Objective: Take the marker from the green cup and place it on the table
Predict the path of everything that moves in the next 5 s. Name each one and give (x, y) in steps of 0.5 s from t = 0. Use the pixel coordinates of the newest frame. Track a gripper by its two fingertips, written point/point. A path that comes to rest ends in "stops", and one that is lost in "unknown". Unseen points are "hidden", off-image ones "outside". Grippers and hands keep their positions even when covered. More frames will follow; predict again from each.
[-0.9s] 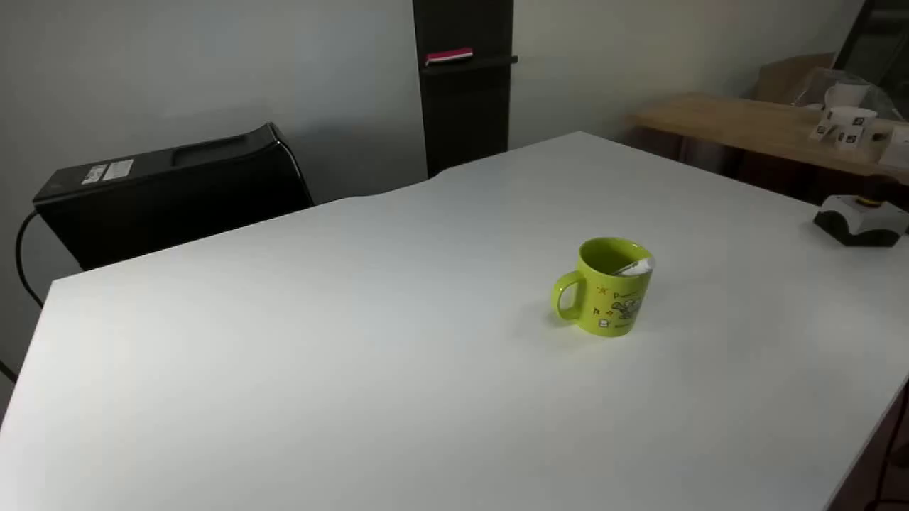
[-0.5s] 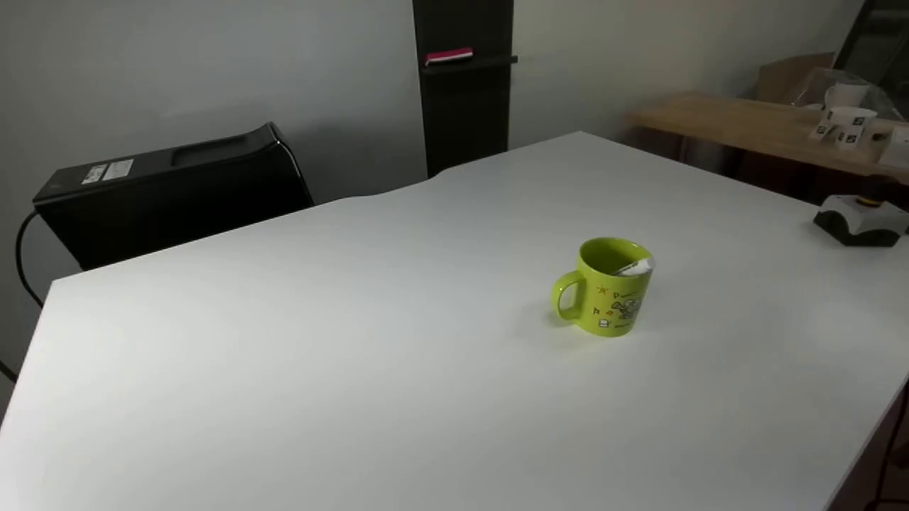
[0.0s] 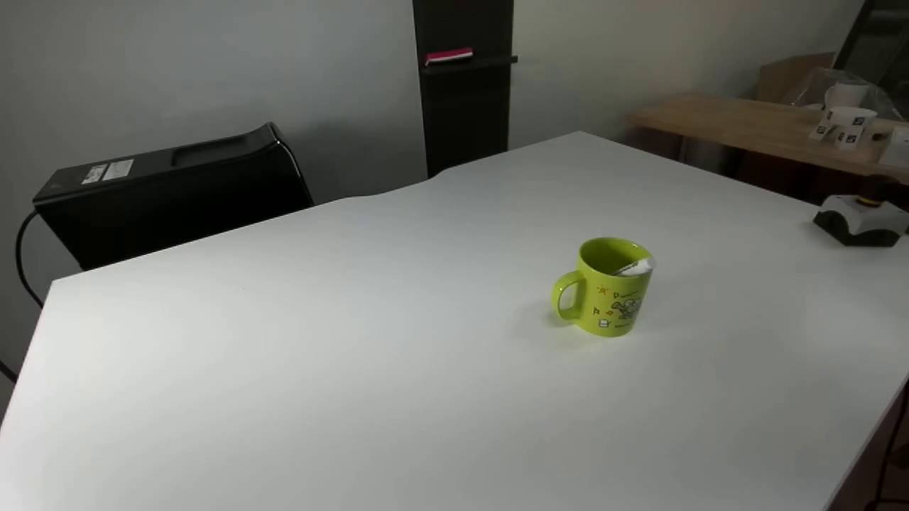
gripper: outside (826, 101)/(776, 138) (757, 137)/(706, 170) (714, 170)/(664, 206) (716, 210)/(668, 250) (714, 210)/(668, 250) (711, 212)/(666, 253) (712, 214)/(668, 255) (708, 221)/(668, 270) (689, 231)/(648, 280) (676, 225)/(636, 274)

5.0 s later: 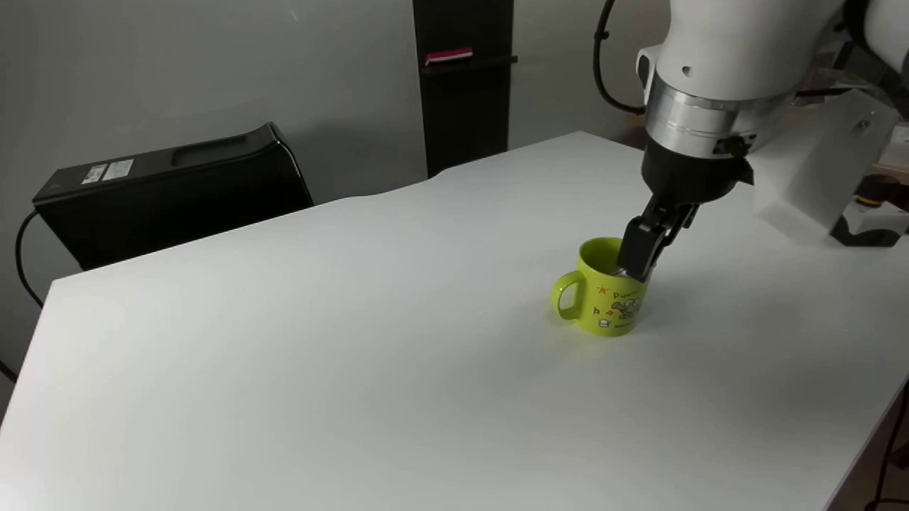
green mug: (608, 287) (609, 281) (605, 270) (594, 254) (584, 238) stops
white marker with blue cap: (625, 274) hidden hidden hidden (585, 179) (581, 172) (579, 188) (569, 234) (555, 263) (541, 291) (559, 291)
gripper: (676, 225)/(636, 274) (662, 239)/(637, 271) (656, 251)/(646, 263) (638, 225)/(629, 236) (613, 173)/(602, 183) (604, 163)/(593, 170) (613, 152)/(603, 160) (589, 222)/(581, 231) (556, 288)/(549, 300) (554, 274)/(547, 286) (570, 300)/(550, 339)

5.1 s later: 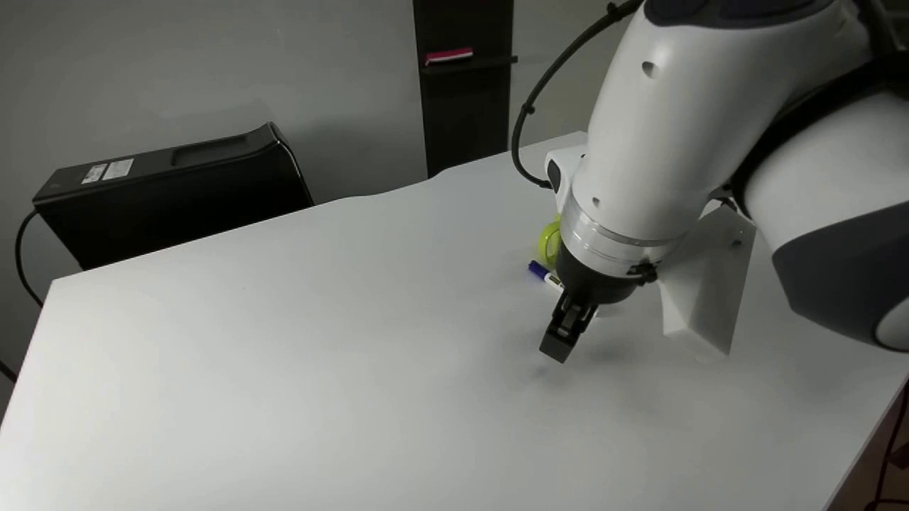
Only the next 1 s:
gripper: (575, 305)/(553, 349) (619, 266)/(583, 318) (630, 186)/(575, 220)

